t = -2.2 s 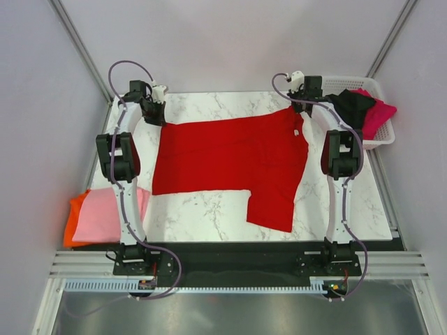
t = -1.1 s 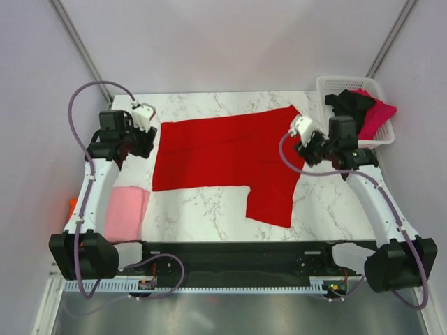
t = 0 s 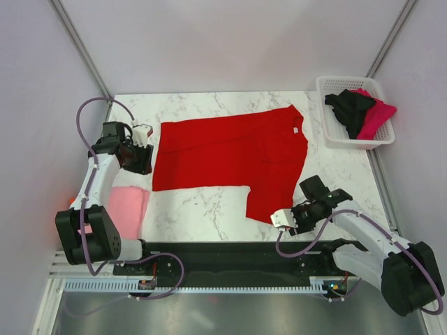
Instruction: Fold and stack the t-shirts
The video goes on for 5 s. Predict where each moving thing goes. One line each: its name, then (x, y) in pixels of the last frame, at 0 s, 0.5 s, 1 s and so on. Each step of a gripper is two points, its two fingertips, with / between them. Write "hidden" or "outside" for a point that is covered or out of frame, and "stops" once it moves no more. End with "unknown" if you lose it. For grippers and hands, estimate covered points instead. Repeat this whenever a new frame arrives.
red t-shirt: (237, 158) (237, 158) (237, 158) (237, 158) (237, 158) (237, 158) (237, 158) (236, 156) (234, 146) (233, 142) (233, 140)
robot's left gripper: (140, 167)/(151, 170) (140, 170)/(151, 173) (145, 180)/(157, 183) (148, 183)/(157, 184) (151, 184)/(157, 186) (151, 185)/(157, 186) (153, 188)/(160, 190) (158, 191)/(158, 191) (156, 165)/(156, 165) (158, 155)/(158, 155) (160, 147)/(160, 147)
robot's right gripper: (292, 230)/(289, 221) (285, 225)/(284, 223) (288, 222)/(288, 222) (288, 221)/(288, 221) (288, 219)/(288, 219) (288, 218)/(288, 218) (287, 216)/(287, 216) (287, 204)/(287, 204) (294, 157)/(294, 157) (292, 126)/(292, 126) (284, 107)/(284, 107)

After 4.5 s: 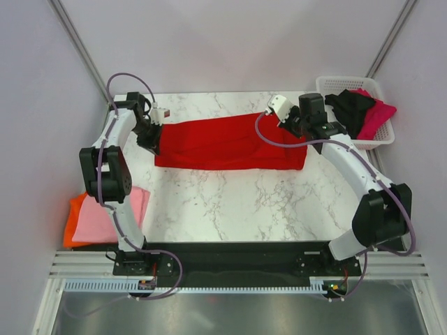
robot's left gripper: (159, 154)/(159, 154) (160, 147)/(160, 147) (154, 147)/(160, 149) (163, 151)/(168, 153) (166, 159)/(170, 160) (166, 159)/(169, 160) (165, 159)/(169, 161) (164, 161)/(168, 162) (161, 151)/(166, 153) (160, 158)/(164, 164) (162, 161)/(166, 167)
robot's right gripper: (291, 123)/(291, 123) (283, 106)/(283, 106) (279, 104)/(283, 99) (274, 118)/(279, 113) (273, 138)/(277, 133) (275, 138)/(279, 133) (276, 140)/(279, 137) (276, 134)/(276, 134) (252, 115)/(257, 109) (270, 118)/(277, 111) (271, 127)/(277, 120)

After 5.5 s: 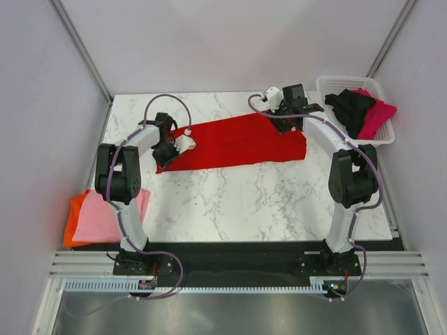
red t-shirt: (233, 141) (228, 157) (225, 164) (227, 170) (227, 171) (228, 169) (233, 164) stops
robot's left gripper: (165, 170)/(165, 170) (171, 199)/(171, 199) (190, 223)/(190, 224) (217, 215)/(217, 219) (221, 220)/(222, 223) (218, 225)/(219, 227) (241, 214)/(243, 216) (248, 213)/(249, 216) (206, 160)/(217, 166) (194, 212)/(206, 209) (197, 221)/(206, 217)
robot's right gripper: (277, 129)/(284, 123) (278, 141)/(283, 135) (265, 131)/(270, 125) (266, 119)/(272, 113) (271, 122)/(278, 117) (267, 129)/(273, 124) (261, 116)/(268, 110) (257, 113)/(266, 107) (276, 103)/(288, 99) (263, 212)/(272, 214) (258, 221)/(266, 225)

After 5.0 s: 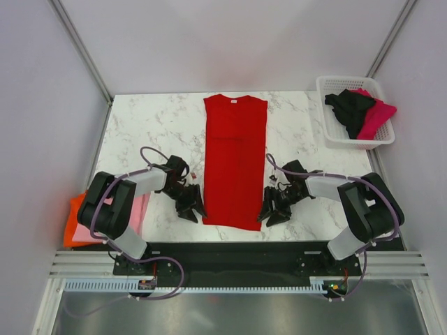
red t-shirt: (235, 162) (235, 162) (235, 161) (236, 147) (235, 139) stops
robot's left gripper: (198, 221)/(207, 217) (204, 221)/(207, 219) (205, 219)/(205, 219) (209, 184)/(209, 184) (211, 157)/(211, 157) (207, 149)/(212, 148) (195, 161)/(208, 159) (202, 181)/(213, 176) (206, 180)/(213, 176) (209, 176)/(209, 176) (209, 166)/(209, 166)
robot's right gripper: (257, 221)/(266, 225) (256, 226)/(262, 229) (258, 223)/(258, 223) (266, 195)/(266, 195) (263, 159)/(263, 159) (259, 149)/(262, 149) (266, 161)/(274, 163) (262, 179)/(269, 183) (259, 177)/(263, 181) (260, 179)/(260, 179) (266, 165)/(266, 165)

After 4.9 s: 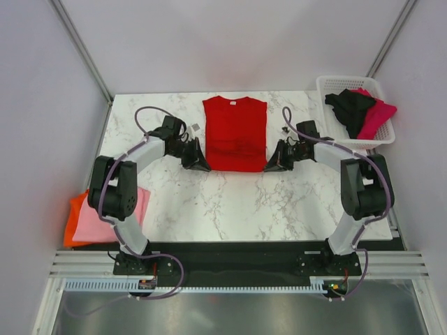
red t-shirt: (235, 135) (236, 142) (236, 134) (235, 126) (235, 126) (235, 126) (237, 130) (239, 141) (242, 148) stops
robot's left gripper: (210, 170)/(210, 170) (207, 175)/(207, 175) (210, 118)/(210, 118) (201, 116)/(213, 115) (197, 128)/(209, 126) (203, 132)/(207, 131) (219, 150)/(219, 150) (219, 168)/(219, 168) (217, 114)/(223, 114) (205, 110)/(211, 110) (215, 120)/(222, 120)
robot's right gripper: (264, 170)/(264, 170) (269, 171)/(269, 171) (265, 116)/(265, 116) (259, 111)/(266, 111) (252, 119)/(257, 120) (252, 128)/(257, 128) (254, 138)/(260, 138) (259, 156)/(265, 156) (275, 112)/(283, 110) (275, 115)/(283, 116) (266, 114)/(273, 116)

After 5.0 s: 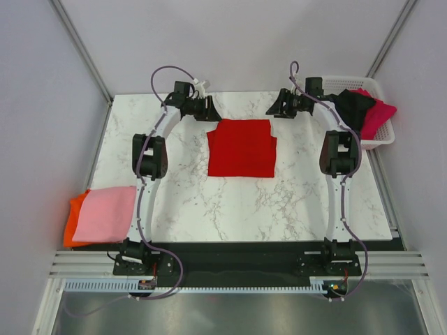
red t-shirt: (242, 149) (242, 149) (242, 149) (242, 149) (242, 149) (241, 145) (239, 136) (238, 151) (239, 159) (238, 169) (237, 172)
robot's left gripper: (215, 120)/(222, 120) (218, 121)/(223, 121) (222, 121)/(226, 120) (222, 123)/(226, 122) (220, 123)/(225, 122) (222, 123)/(222, 123) (220, 102)/(220, 102) (211, 137)/(211, 137) (205, 168)/(205, 168) (202, 194)/(202, 194) (202, 186)/(202, 186)
robot's right gripper: (266, 114)/(273, 116) (258, 119)/(265, 121) (259, 119)/(265, 121) (259, 121)/(264, 122) (260, 121)/(262, 122) (261, 121)/(261, 121) (263, 107)/(263, 107) (263, 149)/(263, 149) (268, 175)/(268, 175) (272, 198)/(272, 198) (270, 194)/(270, 194)

